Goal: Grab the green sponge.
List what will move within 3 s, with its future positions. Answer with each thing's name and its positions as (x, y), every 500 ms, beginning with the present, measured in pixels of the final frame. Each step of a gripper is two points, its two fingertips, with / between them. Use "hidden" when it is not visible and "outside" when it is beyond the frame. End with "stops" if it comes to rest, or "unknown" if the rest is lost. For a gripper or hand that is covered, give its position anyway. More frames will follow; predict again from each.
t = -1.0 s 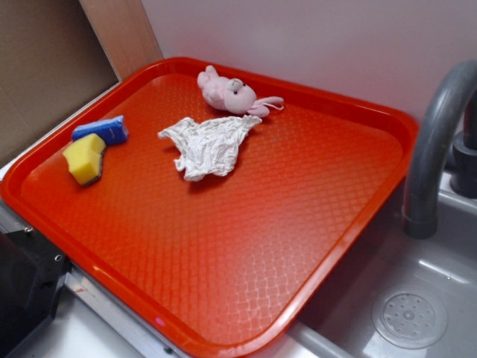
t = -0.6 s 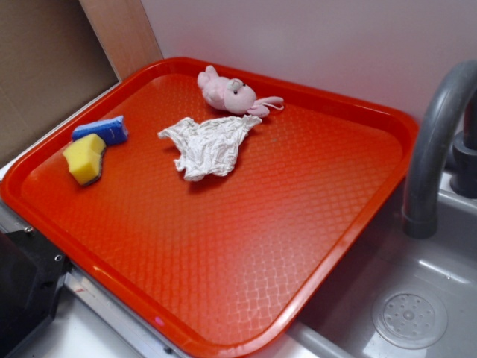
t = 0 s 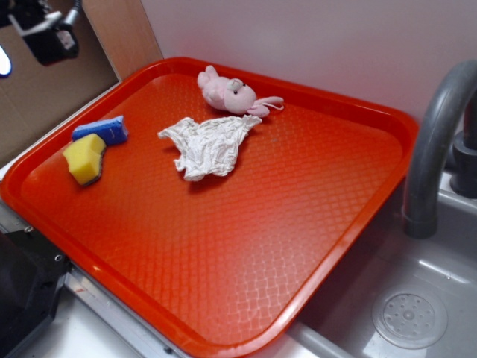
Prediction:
yellow sponge with dark green pad: (85, 159) (85, 159) (85, 159) (85, 159) (89, 157) (91, 144) (85, 128)
robot's right gripper: (5, 53)/(61, 40) (23, 83)/(81, 66) (41, 118)/(96, 104) (55, 142)/(109, 129) (76, 157)/(126, 146) (81, 154)/(116, 149) (80, 118)/(108, 123)

